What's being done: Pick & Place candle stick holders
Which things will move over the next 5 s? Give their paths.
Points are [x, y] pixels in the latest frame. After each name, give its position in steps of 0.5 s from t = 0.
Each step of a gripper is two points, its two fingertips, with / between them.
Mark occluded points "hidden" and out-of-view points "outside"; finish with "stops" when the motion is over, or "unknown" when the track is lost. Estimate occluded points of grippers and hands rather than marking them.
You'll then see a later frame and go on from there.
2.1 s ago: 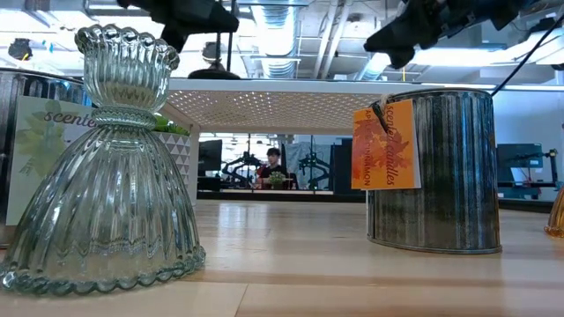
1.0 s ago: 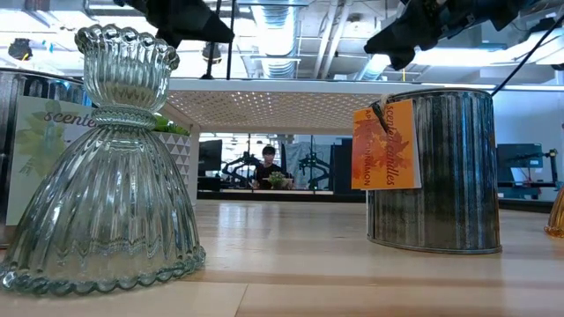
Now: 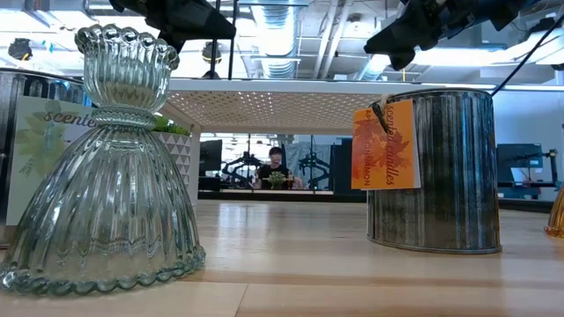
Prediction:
robot's left gripper: [234, 35]/[234, 34] [234, 36]/[234, 33] [234, 38]/[235, 33] [234, 43]/[236, 28] [227, 32]/[228, 15] [189, 11]/outside [182, 4]/outside outside outside outside outside
robot's right gripper: [367, 44]/[365, 48] [368, 47]/[366, 50] [368, 47]/[366, 50] [369, 48]/[366, 51] [369, 48]/[366, 51] [368, 48]/[366, 51] [368, 47]/[366, 51] [376, 37]/[373, 41] [392, 14]/[387, 20] outside [424, 16]/[424, 16]

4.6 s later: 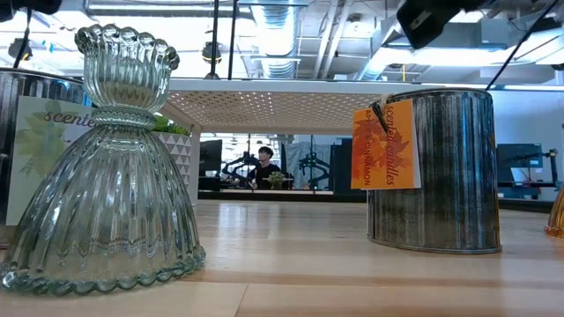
amber glass candlestick holder: [562, 201] [562, 201] [562, 201] [562, 201] [562, 201] [562, 201] [562, 201] [562, 200] [562, 198] hidden [448, 26]
robot's right gripper: outside [431, 27]/[431, 27] [511, 84]/[511, 84] [522, 105]/[522, 105] outside outside outside outside outside outside [476, 1]/[476, 3]

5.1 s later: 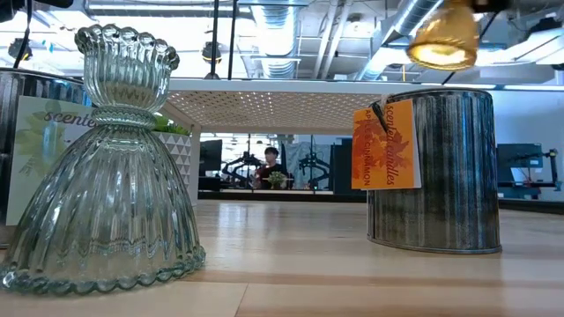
amber glass candlestick holder: [448, 26] [412, 41] [375, 55] [375, 55] [375, 55] [375, 55] [375, 55] [375, 55] [370, 56] [347, 62] [311, 70]
robot's right gripper: [456, 2]/[456, 4] [383, 26]/[384, 28] [377, 46]/[377, 51] [364, 28]/[365, 44] outside outside outside [401, 56]/[401, 56] [386, 49]/[386, 49] [358, 48]/[358, 48] [322, 73]/[322, 73]

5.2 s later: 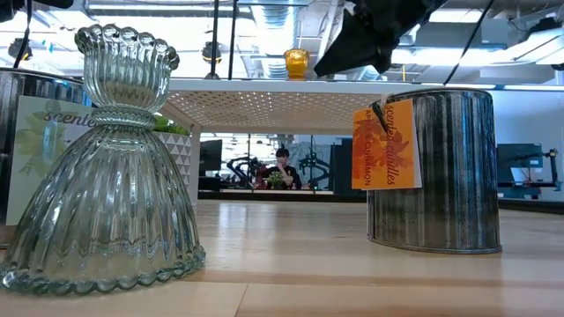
robot's left gripper: outside outside outside outside outside outside outside outside outside outside [62, 11]/[62, 11]
robot's right gripper: [316, 70]/[316, 70] [300, 50]/[300, 50] [298, 60]/[298, 60] [296, 59]/[296, 59] [295, 42]/[295, 42] outside outside outside outside outside outside

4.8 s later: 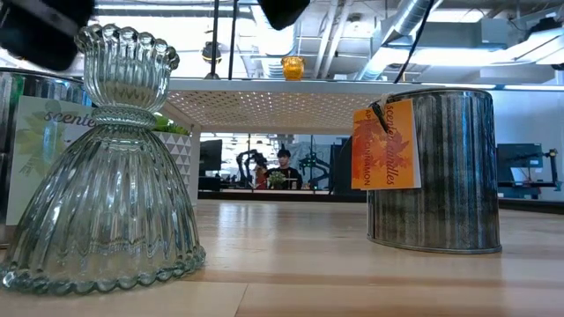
clear glass candlestick holder: [113, 164] [113, 164] [113, 164] [113, 164] [113, 164] [113, 164] [113, 164] [113, 164] [113, 164] [171, 167] [263, 173]
candle tin with green label: [40, 158] [48, 158] [55, 158] [55, 158] [50, 158] stops
robot's left gripper: outside outside outside outside outside [14, 24]/[14, 24] outside outside outside [165, 133]/[165, 133] [284, 110]/[284, 110]

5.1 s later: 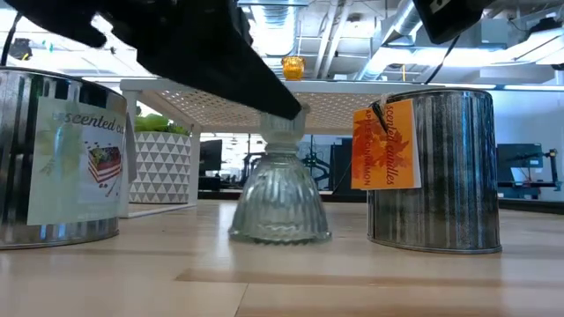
clear glass candlestick holder: [281, 174] [284, 174] [284, 174] [284, 174] [284, 174] [284, 174] [297, 174] [305, 174] [306, 174] [326, 174] [347, 174]
candle tin with orange tag: [432, 171] [432, 171] [432, 171] [432, 171] [432, 171] [432, 171] [432, 171] [432, 171] [432, 171] [438, 171] [445, 171]
robot's left gripper: [288, 108]/[288, 108] outside outside outside outside stops
robot's right gripper: outside outside [304, 22]/[304, 22] [284, 30]/[283, 40] [284, 72]/[285, 83] [286, 91]/[287, 101] [285, 105]/[287, 116] [297, 108]/[298, 115] [305, 103]/[305, 103] [337, 72]/[337, 73] [361, 83]/[355, 94]

